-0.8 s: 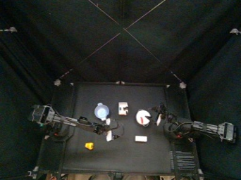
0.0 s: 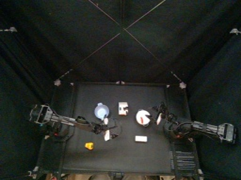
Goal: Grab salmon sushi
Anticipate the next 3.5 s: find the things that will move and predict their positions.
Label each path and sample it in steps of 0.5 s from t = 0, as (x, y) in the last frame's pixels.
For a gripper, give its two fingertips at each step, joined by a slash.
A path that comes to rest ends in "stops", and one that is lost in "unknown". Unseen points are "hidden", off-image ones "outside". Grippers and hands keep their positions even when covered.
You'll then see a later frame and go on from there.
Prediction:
robot's left gripper: (118, 127)/(119, 136) (115, 121)/(116, 130) (108, 116)/(109, 125) (106, 119)/(105, 128) stops
robot's right gripper: (146, 115)/(150, 109) (144, 116)/(148, 113) (141, 118)/(146, 117) (142, 120)/(148, 120) (140, 123)/(147, 121) stops

